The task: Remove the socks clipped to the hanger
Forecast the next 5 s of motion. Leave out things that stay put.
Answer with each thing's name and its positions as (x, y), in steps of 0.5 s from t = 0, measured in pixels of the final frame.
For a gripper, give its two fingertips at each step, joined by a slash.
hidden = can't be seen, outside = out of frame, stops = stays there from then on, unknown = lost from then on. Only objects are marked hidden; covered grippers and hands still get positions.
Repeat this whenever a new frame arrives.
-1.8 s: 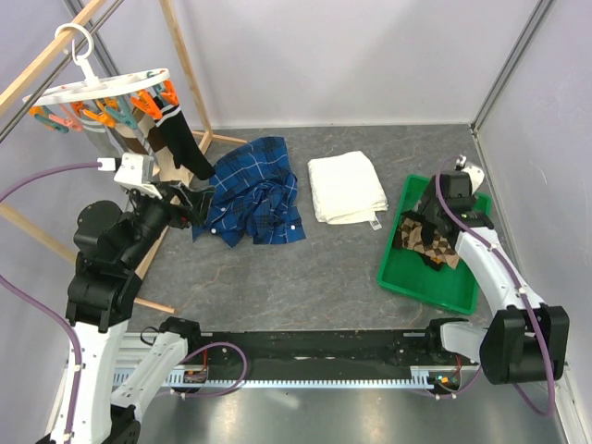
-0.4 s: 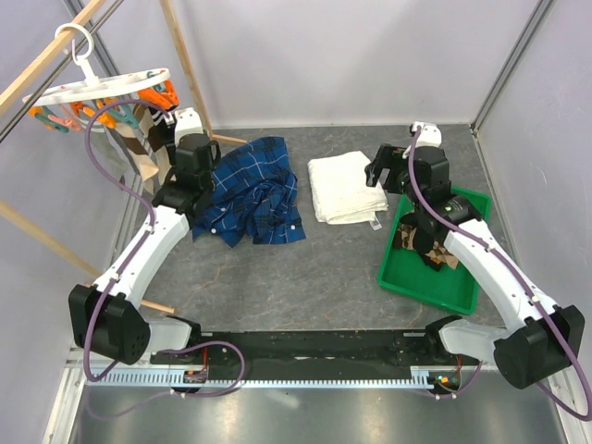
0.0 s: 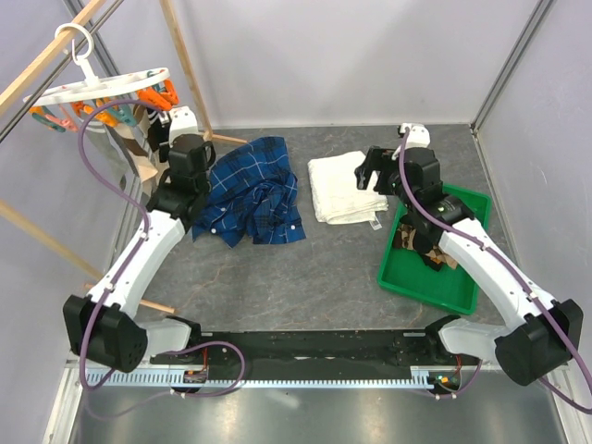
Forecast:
black sock with white stripes: (163, 137) (173, 156) (164, 160) (153, 163) (148, 170) (153, 171) (153, 174) (140, 173) (128, 172) (125, 175) (123, 178)
brown and beige striped sock: (139, 155) (140, 150) (145, 152) (150, 154) (153, 155) (154, 155) (154, 155) (158, 156) stops
robot's left gripper: (180, 153)/(180, 153) (177, 168)/(177, 168) (163, 187)/(163, 187) (146, 190)/(146, 190) (151, 191)/(151, 191) (156, 190)/(156, 190) (160, 192)/(160, 192) (149, 194)/(149, 194) (132, 194)/(132, 194) (118, 194)/(118, 194) (121, 196)/(121, 196)
robot's right gripper: (357, 170)/(386, 172) (295, 156)/(321, 149) (205, 152)/(226, 135) (173, 117)/(190, 100) (165, 120)/(171, 113) (164, 142)/(180, 132) (157, 119)/(166, 116) (154, 131)/(155, 131) (127, 154)/(137, 145) (136, 142)/(147, 134) (140, 134)/(159, 125)

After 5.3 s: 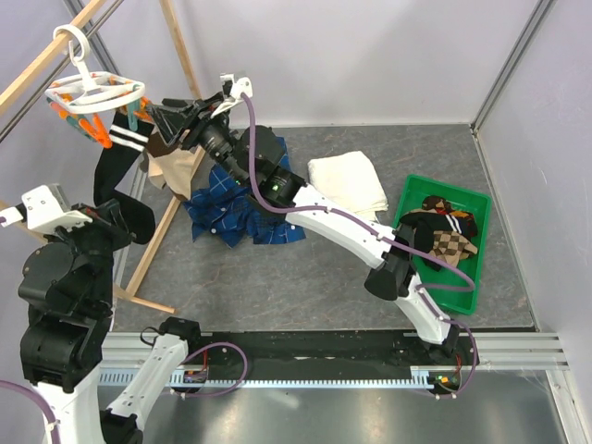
black sock with white stripes: (122, 179) (123, 179) (122, 178) (124, 181) (134, 192) (141, 199) (144, 196) (149, 193) (155, 191) (159, 190) (155, 186)
brown and beige striped sock: (162, 157) (161, 158) (159, 159) (156, 158) (150, 149) stops
robot's left gripper: (113, 200)/(113, 200) (113, 198)/(113, 198) (118, 194)/(118, 194) (123, 195)/(123, 195) (118, 192)/(143, 184) (99, 189)/(123, 180) (101, 129)/(124, 126) (130, 120)/(152, 112) (101, 143)/(126, 133) (109, 147)/(132, 138) (114, 144)/(124, 139)
robot's right gripper: (147, 107)/(163, 101) (149, 129)/(170, 120) (138, 136)/(158, 126) (143, 128)/(143, 128) (121, 156)/(121, 156) (111, 158)/(111, 158) (116, 163)/(116, 163) (120, 167)/(120, 167) (129, 161)/(129, 161) (132, 156)/(132, 156) (133, 155)/(133, 155)

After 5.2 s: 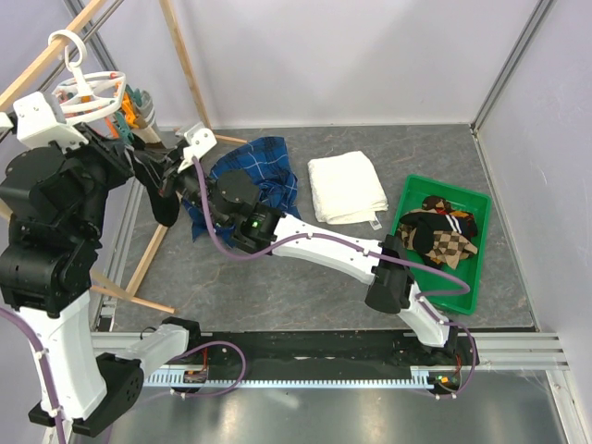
black sock with white stripes: (156, 183) (161, 187) (162, 187) (165, 187) (146, 191) (127, 196) (119, 198) (121, 200) (127, 202) (132, 197) (135, 197)
brown and beige striped sock: (150, 144) (150, 144) (150, 144) (150, 144) (144, 148) (139, 152) stops
robot's left gripper: (108, 145)/(118, 141) (89, 164)/(109, 154) (105, 133)/(125, 130) (120, 171)/(141, 166) (133, 202)/(154, 196) (118, 207)/(138, 197) (120, 200)/(120, 200) (117, 199)/(117, 199) (119, 201)/(119, 201) (107, 206)/(133, 194) (126, 188)/(126, 188)
robot's right gripper: (137, 150)/(137, 150) (139, 146)/(139, 146) (140, 146)/(140, 146) (141, 144)/(141, 144) (130, 149)/(130, 149) (114, 167)/(114, 167) (111, 171)/(111, 171) (111, 169)/(111, 169) stops

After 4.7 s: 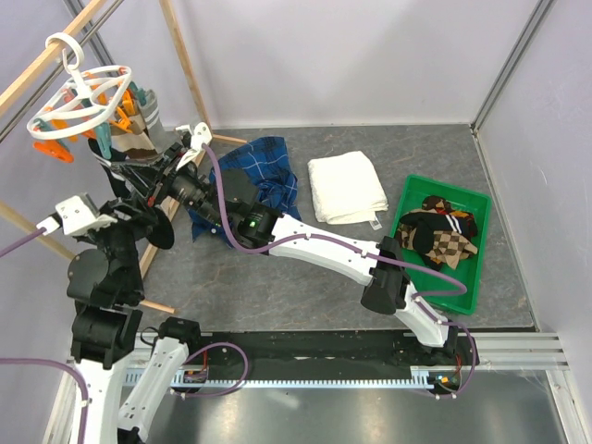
black sock with white stripes: (134, 196) (135, 197) (135, 198) (134, 199) (128, 200) (118, 200) (118, 199) (122, 198) (122, 201) (119, 205) (117, 207)
brown and beige striped sock: (139, 154) (140, 154) (141, 154) (142, 155) (143, 156) (148, 158) (144, 159) (146, 158) (150, 158) (149, 160) (147, 163)
robot's left gripper: (110, 201)/(137, 188) (126, 188)/(126, 188) (129, 188)/(129, 188) (121, 194)/(121, 194) (116, 192)/(116, 192) (108, 192)/(108, 192) (115, 198)/(115, 198) (112, 202)/(122, 198) (87, 162)/(106, 158) (119, 118)/(138, 114) (103, 137)/(124, 130)
robot's right gripper: (113, 165)/(113, 165) (111, 169)/(115, 165) (102, 150)/(122, 130) (106, 173)/(122, 155) (141, 185)/(159, 164) (130, 228)/(139, 202) (116, 240)/(121, 215) (110, 219)/(110, 219) (103, 220)/(103, 220) (103, 225)/(103, 225) (110, 221)/(110, 221)

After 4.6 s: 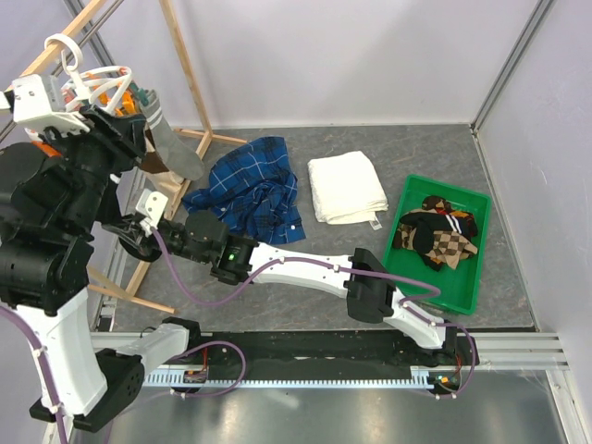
black sock with white stripes: (118, 205) (116, 207) (114, 209) (112, 213) (111, 216) (110, 216) (109, 212) (110, 215) (112, 218) stops
white round clip hanger: (82, 103) (83, 101) (84, 100) (85, 99) (86, 98) (85, 98) (87, 97) (92, 91) (96, 85) (95, 87) (91, 94)
brown and beige striped sock: (149, 161) (147, 164) (145, 166) (144, 166) (144, 168) (142, 170) stops
robot's left gripper: (120, 120)/(140, 115) (100, 137)/(123, 130) (99, 136)/(124, 129) (64, 151)/(91, 140) (79, 147)/(106, 139) (70, 149)/(99, 140) (50, 153)/(84, 140) (72, 153)/(103, 143) (67, 156)/(99, 145) stops
robot's right gripper: (104, 225)/(104, 225) (110, 222)/(110, 222) (111, 224)/(111, 224) (111, 225)/(111, 225) (108, 233)/(108, 233) (107, 234)/(107, 234) (108, 235)/(108, 235) stops

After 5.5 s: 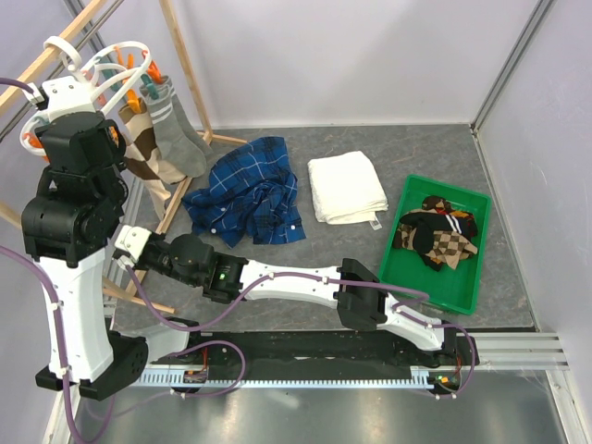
black sock with white stripes: (112, 222) (128, 233) (188, 260) hidden hidden hidden (427, 236) stops
robot's left gripper: (71, 157)/(96, 149) (82, 152)/(87, 150) (85, 149)/(90, 147) (84, 149)/(90, 148) (85, 150)/(91, 148) (91, 153)/(96, 151) (88, 154)/(93, 152) (86, 155)/(93, 153) (87, 154)/(95, 151) (86, 153)/(94, 150) (80, 153)/(102, 145)
robot's right gripper: (111, 236)/(111, 236) (114, 241)/(114, 241) (160, 233)/(160, 233) (291, 149)/(291, 149) (436, 174)/(436, 174) (418, 217)/(434, 221) (373, 157)/(395, 158) (192, 178)/(209, 158) (149, 197)/(168, 170) (140, 187)/(146, 176) (145, 190)/(145, 190)

